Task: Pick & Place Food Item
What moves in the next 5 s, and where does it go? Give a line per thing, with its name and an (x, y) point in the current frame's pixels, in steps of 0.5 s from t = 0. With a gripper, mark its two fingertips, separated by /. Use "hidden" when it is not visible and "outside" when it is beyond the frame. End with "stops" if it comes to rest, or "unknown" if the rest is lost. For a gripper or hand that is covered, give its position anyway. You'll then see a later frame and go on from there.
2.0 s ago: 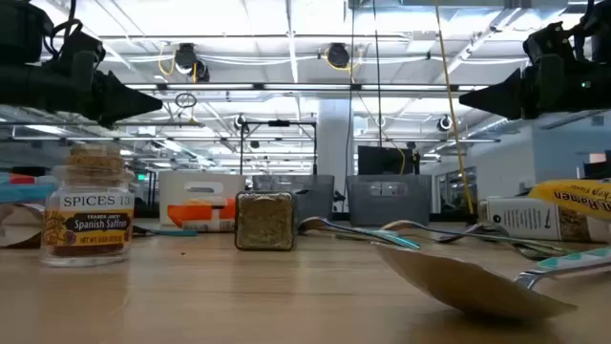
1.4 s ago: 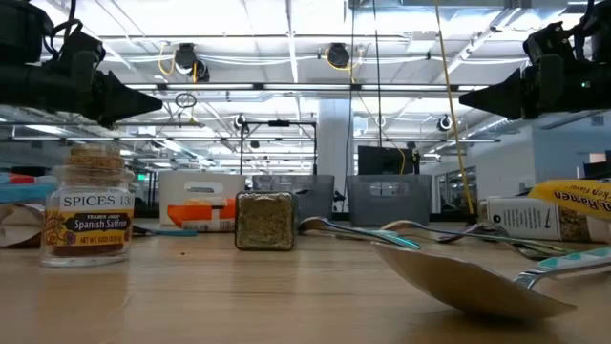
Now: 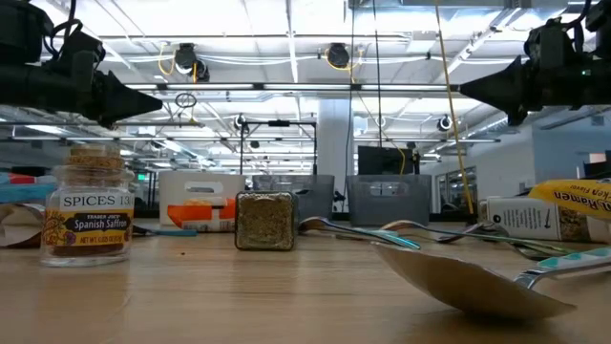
robot's left gripper: (164, 107)/(164, 105) (164, 84)/(164, 82) (163, 74)/(163, 71) (156, 55)/(156, 35) (153, 51)/(153, 24) (145, 56)/(148, 36) (144, 77)/(150, 68) (120, 104)/(126, 103) (102, 109)/(113, 106) (86, 119)/(101, 115) (75, 138)/(89, 131)
robot's right gripper: (459, 98)/(459, 98) (459, 97)/(459, 97) (459, 91)/(459, 91) (457, 51)/(457, 55) (431, 63)/(429, 83) (433, 82)/(430, 107) (441, 44)/(432, 69) (441, 44)/(432, 68) (446, 40)/(432, 66) (445, 48)/(431, 74) (444, 54)/(431, 79)

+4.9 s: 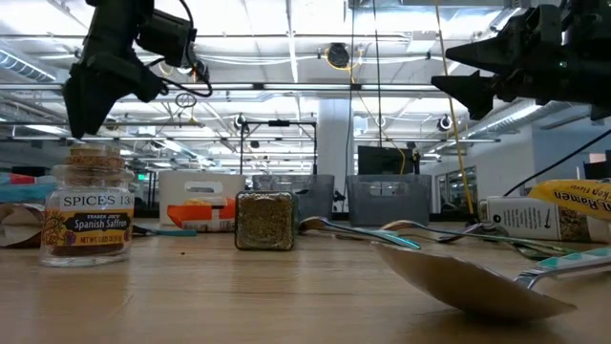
tall spice jar with white label: (95, 192) (95, 192) (95, 192) (95, 192) (95, 192) (95, 192) (94, 192) (93, 192) (93, 192) (94, 180) (95, 169)
robot's left gripper: (70, 136)/(84, 131) (90, 141)/(104, 132) (91, 144)/(103, 139) (77, 169)/(88, 168) (83, 184)/(93, 182) (87, 193)/(97, 192) (87, 193)/(95, 191) (75, 192)/(85, 190) (86, 177)/(98, 172) (79, 176)/(89, 173) (75, 175)/(80, 172)

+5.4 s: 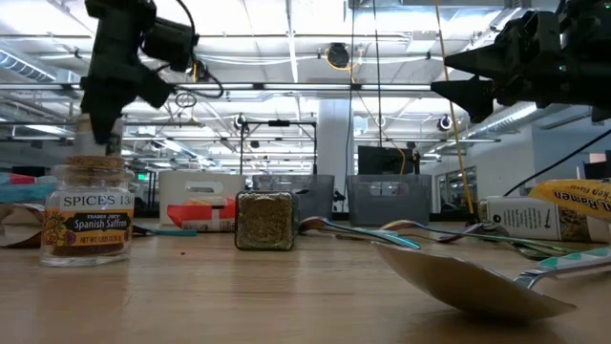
tall spice jar with white label: (96, 160) (132, 133) (168, 106) (217, 97) (251, 84) (262, 75) (269, 70) (263, 73) (254, 76) (260, 75) (273, 79)
robot's left gripper: (89, 145)/(93, 138) (140, 92)/(146, 78) (176, 94)/(180, 80) (216, 107)/(219, 93) (257, 81)/(258, 69) (262, 75)/(262, 63) (275, 69)/(274, 56) (257, 75)/(256, 63) (254, 77)/(253, 66) (258, 77)/(258, 67) (276, 76)/(276, 61)
robot's right gripper: (443, 61)/(430, 85) (445, 45)/(432, 70) (441, 38)/(429, 62) (387, 51)/(378, 65) (328, 49)/(328, 66) (291, 50)/(293, 69) (292, 59)/(295, 77) (293, 59)/(296, 75) (294, 64)/(294, 70) (293, 52)/(294, 74) (293, 63)/(297, 85)

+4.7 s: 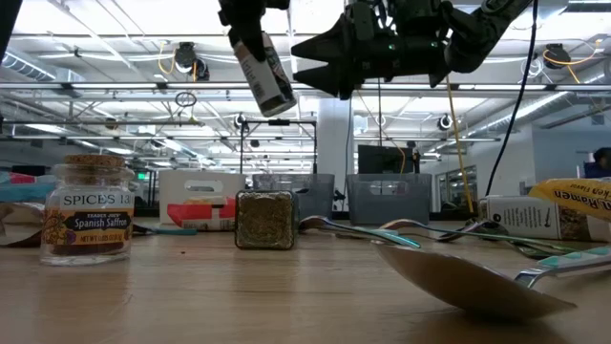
tall spice jar with white label: (264, 75) (279, 82) (293, 75) (299, 73) (299, 73) (299, 74) (300, 75) (301, 75) (305, 68) (314, 22) (317, 29)
robot's left gripper: (263, 75)/(264, 63) (279, 82)/(278, 69) (293, 76)/(293, 60) (296, 73)/(296, 57) (297, 73)/(298, 56) (296, 69)/(297, 58) (290, 35)/(292, 20) (297, 47)/(301, 32) (266, 27)/(269, 11) (278, 63)/(280, 45) (288, 34)/(290, 15)
robot's right gripper: (293, 51)/(294, 76) (294, 72)/(298, 93) (292, 65)/(295, 88) (292, 65)/(295, 86) (293, 69)/(295, 86) (293, 71)/(297, 87) (293, 54)/(296, 71) (293, 70)/(297, 86) (299, 56)/(303, 73) (310, 12)/(308, 36) (313, 20)/(310, 43)

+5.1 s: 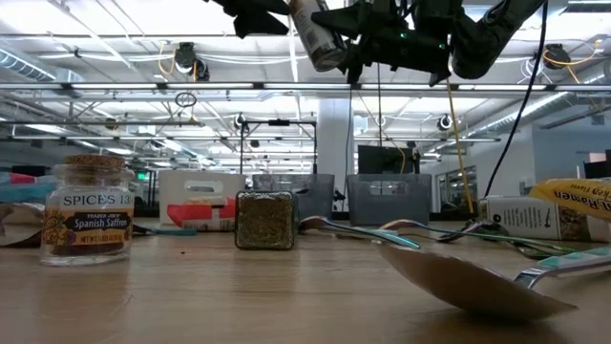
tall spice jar with white label: (317, 31) (317, 29) (317, 28) (321, 28) (327, 28) (331, 30) (331, 34) (332, 33) (332, 32) (331, 41) (330, 49)
robot's left gripper: (290, 32)/(291, 15) (298, 14)/(300, 0) (311, 12)/outside (282, 24)/(285, 14) (286, 72)/(287, 61) (292, 59)/(298, 50) (297, 55)/(302, 30) (314, 67)/(321, 40) (333, 64)/(338, 35) (344, 65)/(348, 41) (346, 67)/(352, 49)
robot's right gripper: (313, 19)/(311, 42) (313, 18)/(311, 41) (312, 20)/(309, 43) (317, 10)/(314, 34) (326, 10)/(322, 35) (327, 16)/(322, 41) (327, 23)/(322, 46) (327, 20)/(321, 44) (326, 16)/(320, 41) stops

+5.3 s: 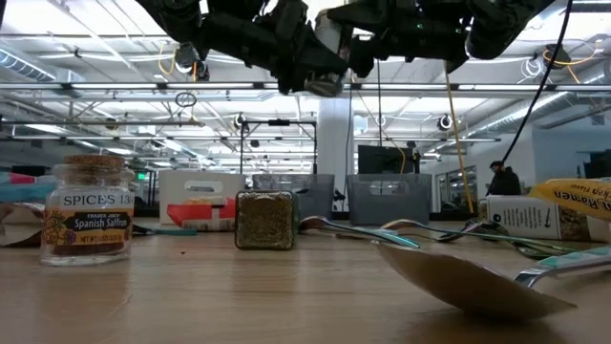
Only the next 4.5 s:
tall spice jar with white label: (329, 54) (318, 65) (307, 76) (300, 79) (300, 75) (300, 75) (304, 76) (333, 81) (356, 101) (367, 131)
robot's left gripper: (340, 82)/(346, 67) (319, 110)/(324, 101) (306, 112)/(310, 105) (304, 108)/(309, 101) (303, 104)/(308, 97) (304, 104)/(308, 96) (302, 101)/(307, 92) (269, 73)/(268, 61) (268, 100)/(264, 88) (276, 83)/(270, 64)
robot's right gripper: (327, 16)/(320, 45) (332, 17)/(325, 43) (320, 37)/(316, 46) (311, 57)/(308, 65) (309, 56)/(305, 64) (309, 53)/(305, 62) (310, 58)/(307, 65) (343, 63)/(343, 66) (361, 97)/(365, 97) (362, 113)/(364, 114)

